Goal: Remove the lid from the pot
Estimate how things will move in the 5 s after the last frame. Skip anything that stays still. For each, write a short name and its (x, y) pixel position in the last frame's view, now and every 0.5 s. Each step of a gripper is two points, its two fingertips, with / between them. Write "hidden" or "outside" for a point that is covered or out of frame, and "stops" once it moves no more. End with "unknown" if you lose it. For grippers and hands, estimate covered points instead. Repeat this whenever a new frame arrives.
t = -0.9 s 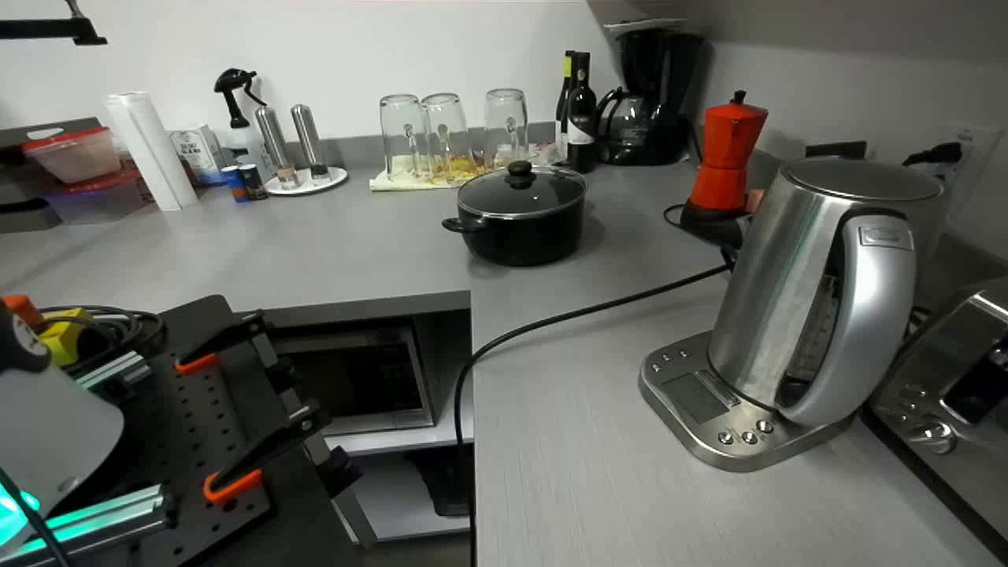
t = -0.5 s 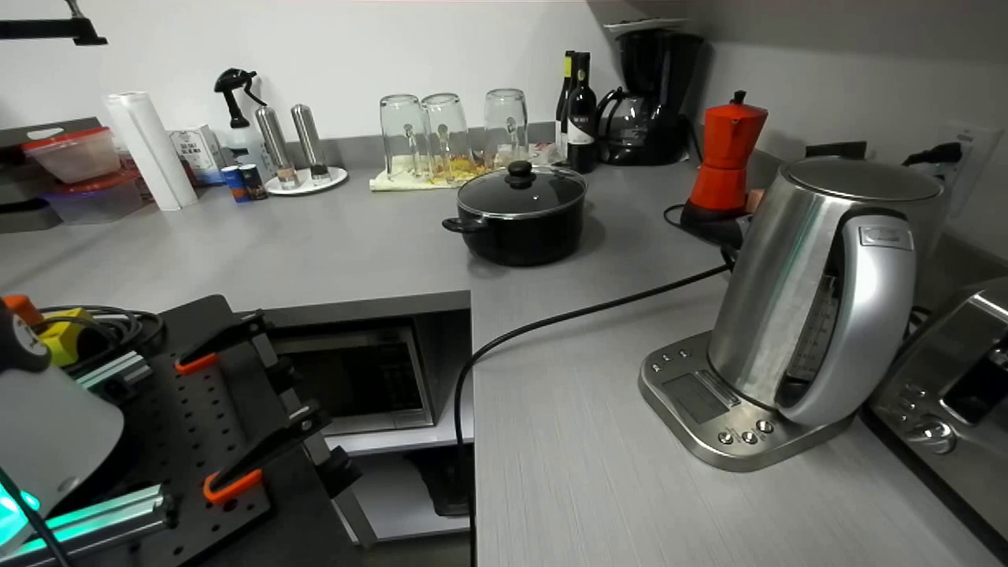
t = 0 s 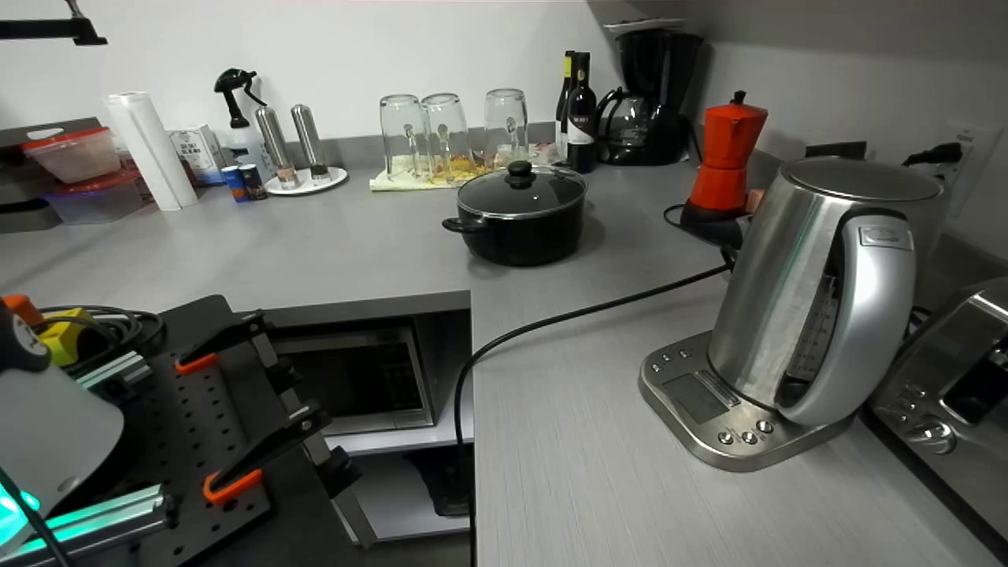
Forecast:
gripper: outside outside outside outside outside (581, 17)/(521, 34) (583, 54)/(530, 66) (559, 84)/(510, 92) (553, 117)/(506, 122) (548, 150)/(502, 152) (547, 165)/(502, 166)

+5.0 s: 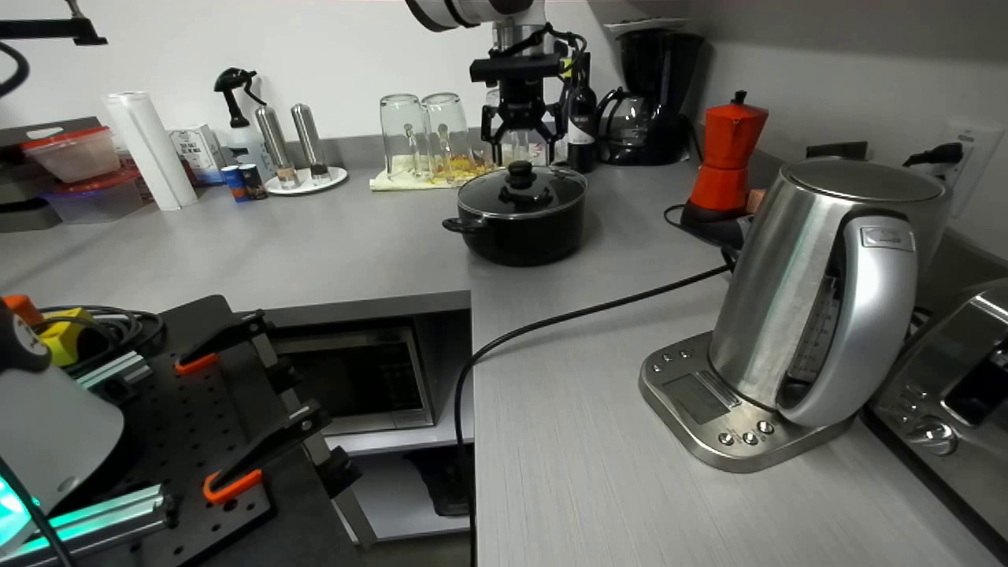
glass pot lid with black knob: (521, 191) (522, 191) (526, 191) (530, 183) (524, 165) (516, 145) (470, 157) (422, 177) (392, 202) (384, 229) (383, 244)
gripper: (547, 165)/(502, 166) (547, 170)/(505, 171) (536, 174)/(512, 174) (540, 168)/(516, 169) (546, 133)/(521, 136) (526, 121)/(500, 128) (476, 136)/(452, 144) (426, 154)/(404, 162) (400, 179)/(378, 186) (391, 210)/(370, 217) (390, 224)/(368, 230)

